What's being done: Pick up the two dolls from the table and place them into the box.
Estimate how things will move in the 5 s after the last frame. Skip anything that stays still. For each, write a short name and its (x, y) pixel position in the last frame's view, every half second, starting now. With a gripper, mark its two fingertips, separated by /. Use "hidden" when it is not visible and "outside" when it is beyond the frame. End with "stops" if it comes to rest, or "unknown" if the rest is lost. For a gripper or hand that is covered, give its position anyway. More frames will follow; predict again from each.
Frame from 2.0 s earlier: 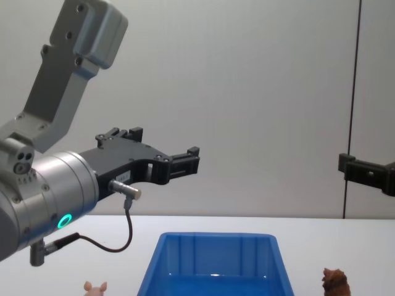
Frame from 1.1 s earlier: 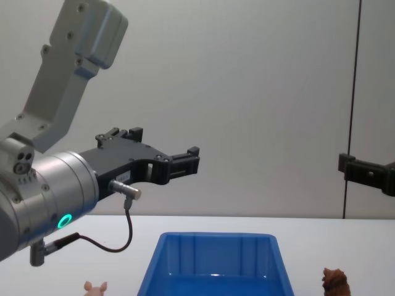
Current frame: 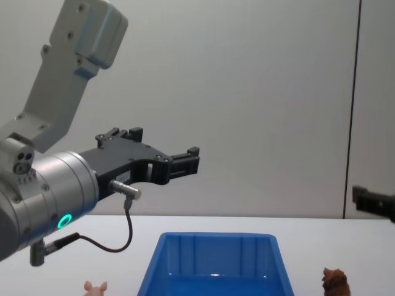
round blue toy: hidden hidden hidden hidden hidden hidden (357, 241) (317, 231) (275, 228) hidden hidden
robot's right gripper: (353, 195)/outside (366, 245)/outside (389, 283)/outside outside outside outside (376, 259)/(386, 256) (315, 218)/(320, 216) (244, 235)/(255, 230) (222, 251)/(253, 237) (258, 250)/(305, 232)

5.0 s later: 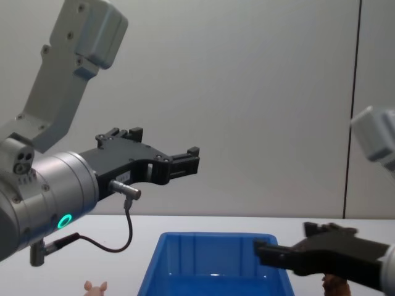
brown toy lion: (337, 287) (337, 287) (337, 287) (337, 287) (340, 287) (341, 284) (325, 250) (273, 213) (228, 271) (216, 288) (215, 288)
robot's right gripper: (258, 250)/(305, 232) (323, 254)/(376, 238) (350, 286)/outside outside outside outside (330, 271)/(344, 266) (275, 225)/(289, 220) (234, 234)/(268, 222) (256, 234)/(305, 216) (310, 237)/(365, 219)

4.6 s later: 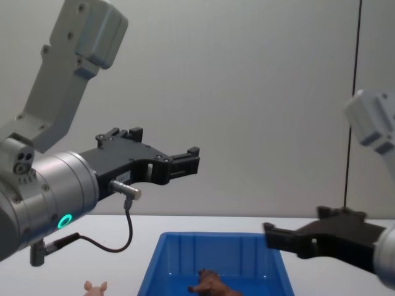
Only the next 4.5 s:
pink toy pig: (95, 292) (95, 292) (95, 292) (95, 292) hidden hidden hidden (95, 286) (118, 250) (146, 205)
robot's left gripper: (137, 133)/(190, 151) (138, 133)/(190, 152) (120, 155)/(173, 170) (89, 205)/(143, 219) (67, 253)/(121, 267) (60, 282)/(114, 295) outside outside (86, 238)/(105, 243) (122, 193)/(140, 199)
robot's right gripper: (268, 233)/(318, 216) (319, 238)/(374, 220) (336, 239)/(393, 221) (341, 239)/outside stops

